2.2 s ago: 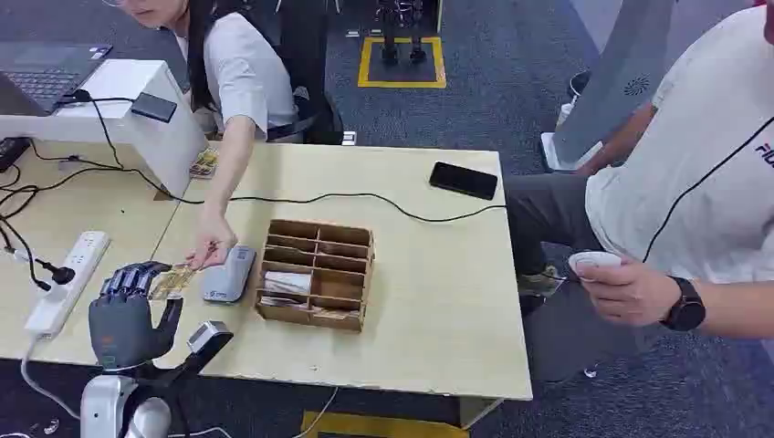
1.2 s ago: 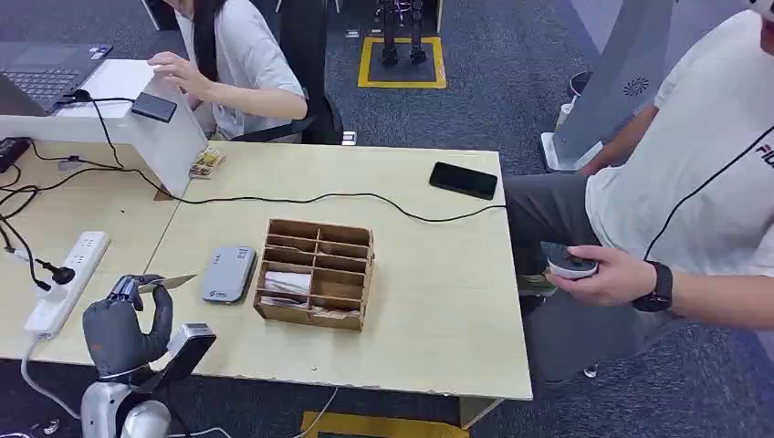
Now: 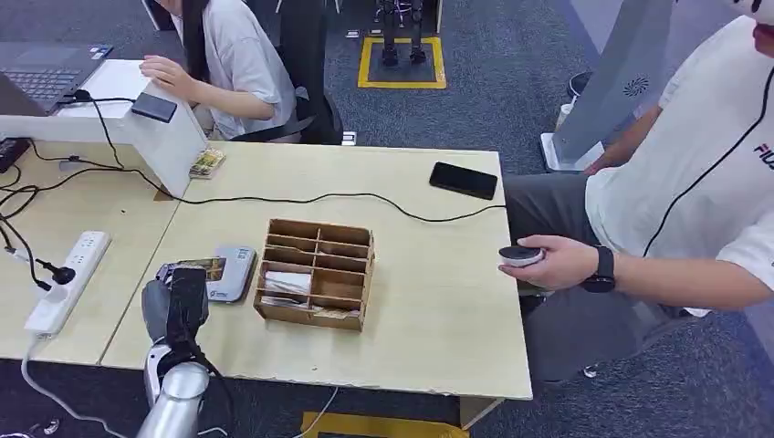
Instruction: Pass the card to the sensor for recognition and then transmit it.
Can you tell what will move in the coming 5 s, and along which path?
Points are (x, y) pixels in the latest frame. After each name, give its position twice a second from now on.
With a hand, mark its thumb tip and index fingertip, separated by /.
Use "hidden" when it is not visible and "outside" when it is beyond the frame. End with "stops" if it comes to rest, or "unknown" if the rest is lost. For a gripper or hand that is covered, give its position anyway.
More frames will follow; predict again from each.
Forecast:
yellow patterned card: (197, 270) (211, 275) (219, 278) (225, 274) (227, 274) (228, 278) (229, 278) (232, 264) (230, 251) (212, 254) (198, 257)
white VR controller: (526, 258) (518, 258) (511, 247) (505, 240) (501, 247) (498, 249) (504, 233) (517, 206) (513, 214) (501, 238) (491, 257)
robot hand: (177, 273)/(168, 266) (192, 278)/(184, 269) (201, 280)/(194, 270) (207, 277)/(201, 266) (211, 276)/(205, 264) (215, 279)/(208, 267) (217, 280)/(210, 269) (218, 267)/(211, 257) (214, 253)/(206, 242) (197, 256)/(188, 244) (185, 258)/(177, 246)
human hand on the left: (154, 65)/(140, 65) (154, 65)/(140, 65) (154, 65)/(140, 65) (154, 65)/(141, 65) (154, 65)/(141, 65) (154, 65)/(141, 65) (154, 65)/(141, 66) (154, 65)/(142, 66) (160, 75)/(149, 77) (174, 100)/(166, 107) (188, 123)/(184, 136)
human hand on the right: (518, 242)/(499, 267) (510, 242)/(493, 267) (504, 232)/(485, 255) (498, 226)/(479, 247) (494, 233)/(477, 255) (490, 236)/(473, 258) (497, 219)/(477, 241) (512, 191)/(487, 212) (506, 199)/(483, 221) (493, 224)/(474, 248) (482, 243)/(465, 268)

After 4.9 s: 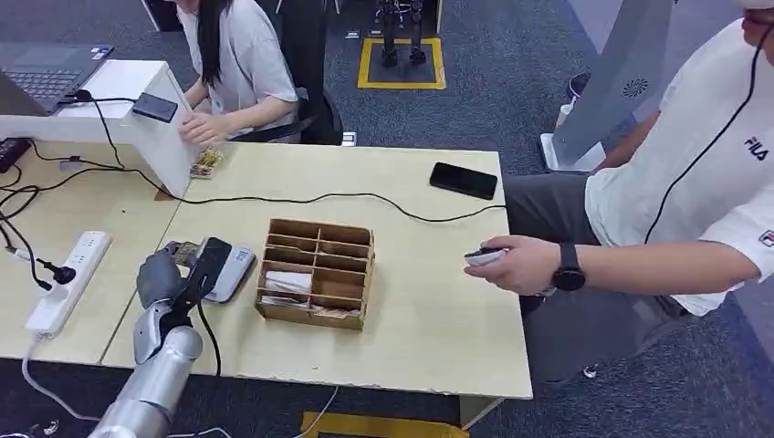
yellow patterned card: (197, 256) (202, 259) (206, 259) (206, 255) (148, 216) (141, 192) (150, 174) (187, 171) (191, 159) (202, 164) (202, 166)
white VR controller: (491, 258) (489, 252) (495, 239) (514, 214) (500, 192) (489, 180) (481, 171) (597, 157) (668, 161) (625, 171) (603, 167)
robot hand: (183, 258)/(174, 246) (196, 261)/(190, 247) (203, 262)/(197, 249) (199, 262)/(191, 252) (143, 223)/(136, 216) (136, 198)/(125, 191) (144, 180)/(129, 171) (180, 188)/(97, 152) (239, 283)/(212, 217) (259, 336)/(277, 276) (275, 328)/(299, 269)
human hand on the left: (185, 120)/(179, 131) (199, 138)/(203, 156) (207, 149)/(217, 171) (206, 150)/(217, 172) (208, 138)/(216, 160) (191, 151)/(192, 168) (169, 171)/(162, 182) (202, 165)/(195, 173) (201, 149)/(202, 162) stops
human hand on the right: (483, 244)/(466, 270) (481, 240)/(464, 262) (489, 226)/(468, 247) (512, 198)/(481, 220) (492, 174)/(468, 191) (484, 162)/(458, 178) (481, 154)/(450, 168) (610, 145)/(565, 145) (666, 150)/(637, 152) (626, 159)/(600, 166) (605, 155)/(578, 163)

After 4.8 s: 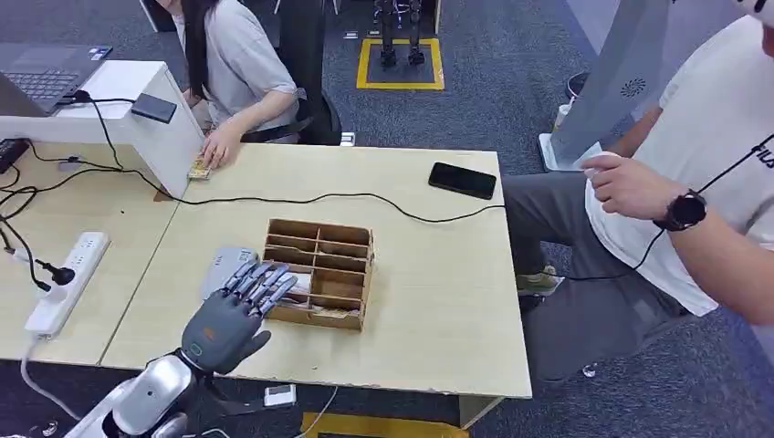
yellow patterned card: (283, 304) (283, 304) (283, 304) (283, 304) (283, 304) (283, 304) (281, 304) (265, 294) (179, 216) (82, 137) (90, 165)
wooden compartment organizer: (314, 275) (314, 275) (314, 275) (314, 275) (314, 275) (314, 275) (311, 277) (305, 282) stops
white VR controller: (606, 168) (598, 169) (589, 181) (586, 182) (583, 185) (584, 191) (590, 190) (636, 151) (670, 121) (610, 177) (583, 206)
robot hand: (267, 334)/(295, 279) (283, 322)/(303, 258) (285, 321)/(304, 259) (282, 325)/(302, 264) (279, 325)/(298, 265) (277, 324)/(296, 264) (273, 316)/(287, 280) (255, 293)/(262, 281) (173, 217)/(172, 202) (79, 147)/(75, 128) (78, 168)/(79, 152)
human hand on the left: (202, 151)/(203, 167) (205, 150)/(206, 166) (204, 152)/(207, 169) (196, 158)/(198, 177) (191, 160)/(193, 180) (188, 162)/(191, 179) (190, 162)/(194, 181) (193, 161)/(197, 181) (185, 143)/(186, 157) (150, 124)/(158, 146) (117, 154)/(125, 180)
human hand on the right: (608, 156)/(582, 165) (600, 157)/(572, 164) (592, 170)/(563, 178) (589, 170)/(559, 180) (587, 174)/(558, 183) (589, 180)/(560, 192) (595, 180)/(567, 193) (642, 136)/(614, 149) (679, 102)/(647, 118) (620, 161)/(586, 184) (595, 188)/(562, 208)

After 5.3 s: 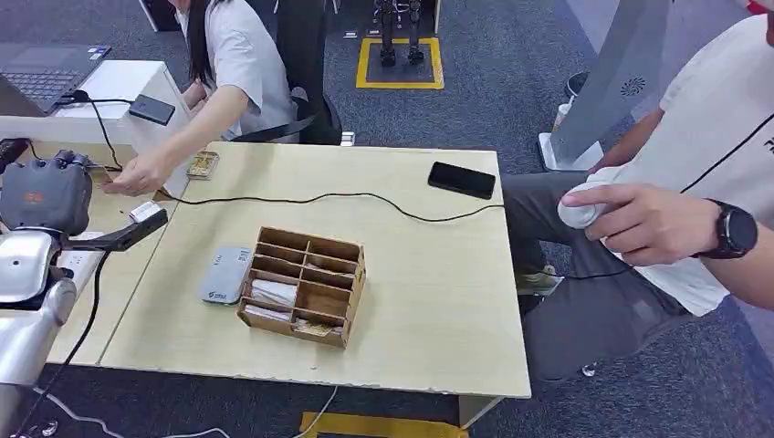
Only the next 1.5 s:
yellow patterned card: (103, 174) (160, 166) (203, 162) (206, 163)
white VR controller: (588, 206) (631, 273) hidden (706, 409)
robot hand: (87, 178)/(86, 161) (102, 200)/(97, 149) outside outside
human hand on the left: (115, 178)/(103, 188) (177, 161)/(173, 171) (209, 150)/(213, 161) (212, 150)/(210, 162)
human hand on the right: (597, 188)/(562, 200) (646, 254)/(611, 278) outside (704, 392)/(701, 411)

